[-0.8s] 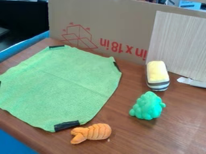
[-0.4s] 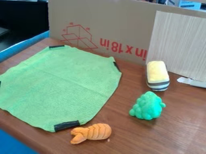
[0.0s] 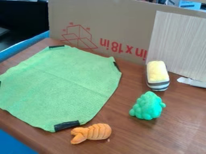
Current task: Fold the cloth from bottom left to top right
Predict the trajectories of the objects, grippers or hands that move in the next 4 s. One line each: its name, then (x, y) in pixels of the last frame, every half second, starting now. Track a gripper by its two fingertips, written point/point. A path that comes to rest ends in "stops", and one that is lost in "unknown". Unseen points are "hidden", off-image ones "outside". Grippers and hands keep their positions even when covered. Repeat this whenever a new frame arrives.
green cloth: (59, 87) (58, 87) (56, 87) (55, 87) (61, 85) (70, 82) (79, 78) (85, 79) (87, 80)
black robot gripper: outside outside outside outside outside outside (96, 55)/(100, 54) (106, 59)/(111, 58) (107, 63)/(122, 61)

